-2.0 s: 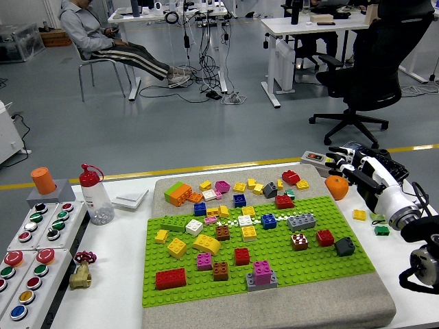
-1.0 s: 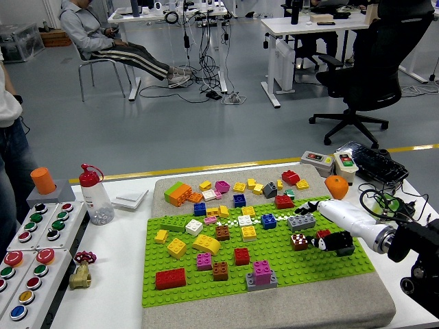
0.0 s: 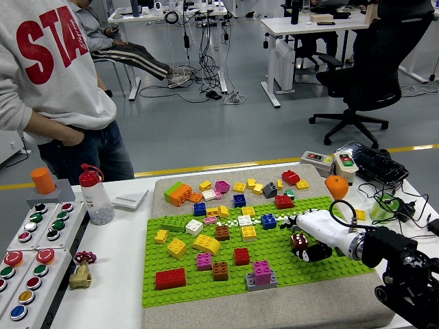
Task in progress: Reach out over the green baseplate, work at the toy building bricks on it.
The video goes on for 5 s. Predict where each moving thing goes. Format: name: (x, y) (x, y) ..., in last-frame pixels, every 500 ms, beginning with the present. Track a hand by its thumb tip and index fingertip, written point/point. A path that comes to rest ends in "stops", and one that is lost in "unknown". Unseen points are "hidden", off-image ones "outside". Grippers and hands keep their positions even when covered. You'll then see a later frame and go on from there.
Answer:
white and black robot hand: (293, 250)/(281, 228) (296, 247)/(283, 227) (300, 247)/(287, 228) (302, 247)/(292, 230) (305, 247)/(294, 230) (304, 247)/(293, 231) (304, 248)/(294, 231) (305, 247)/(295, 232) (304, 249)/(295, 233) (302, 244)/(294, 233) (302, 241)/(296, 233)

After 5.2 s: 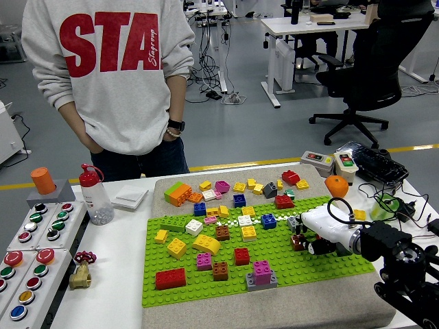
brown square toy brick: (299, 243) (299, 243) (299, 243) (299, 243) (299, 243) (299, 243) (299, 242) (299, 240) (295, 234) (283, 233) (266, 240)
white and black robot hand: (302, 240)/(297, 234) (300, 236)/(292, 232) (304, 249)/(291, 230) (303, 249)/(291, 230) (301, 251)/(292, 233) (301, 250)/(295, 234) (300, 249)/(294, 234) (299, 246)/(294, 232) (295, 241)/(291, 227) (283, 240)/(278, 225) (266, 247)/(260, 232)

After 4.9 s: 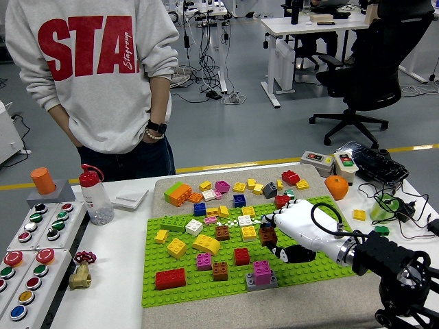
brown square toy brick: (268, 236) (257, 254) (260, 254) (258, 262) (262, 263) (264, 263) stops
white and black robot hand: (268, 243)/(262, 228) (258, 263)/(251, 245) (260, 263)/(254, 245) (258, 270)/(252, 252) (261, 270)/(257, 252) (263, 269)/(259, 252) (262, 272)/(257, 255) (262, 272)/(257, 255) (263, 272)/(259, 255) stops

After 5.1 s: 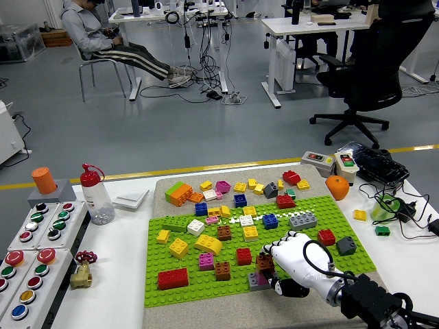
white and black robot hand: (265, 272)/(261, 256) (265, 272)/(261, 256) (265, 273)/(262, 257) (264, 273)/(262, 258) (263, 271)/(259, 255) (263, 273)/(251, 249) (263, 273)/(248, 245) stops
human hand with gold ring: outside outside outside outside outside outside outside outside (69, 204)/(79, 214) (231, 264)/(242, 285) (246, 268)/(255, 287)

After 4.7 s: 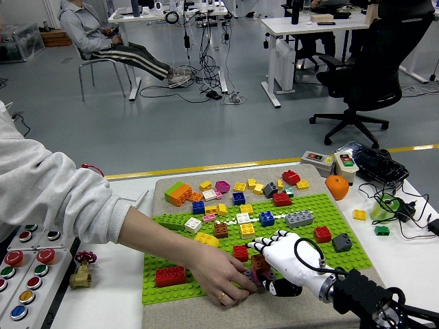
white and black robot hand: (259, 274)/(246, 245) (263, 275)/(249, 244) (265, 263)/(252, 233) (265, 262)/(259, 250) (265, 268)/(258, 258) (265, 271)/(257, 262) (264, 272)/(257, 264) (256, 255)/(249, 247) (251, 239)/(244, 232) (253, 238)/(246, 231) (261, 229)/(250, 221)
human hand with gold ring: (247, 270)/(256, 289) (246, 266)/(254, 286) (246, 268)/(254, 289) (212, 229)/(219, 262) (64, 98)/(71, 112) outside outside outside outside outside outside

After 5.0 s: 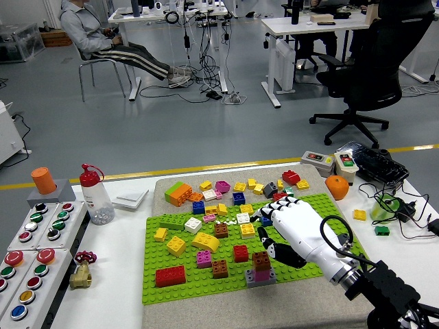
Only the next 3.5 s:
white and black robot hand: (261, 229)/(250, 221) (266, 219)/(257, 211) (273, 208)/(264, 201) (280, 187)/(271, 179) (285, 175)/(276, 166) (287, 175)/(278, 166) (294, 180)/(285, 171) (302, 171)/(293, 158)

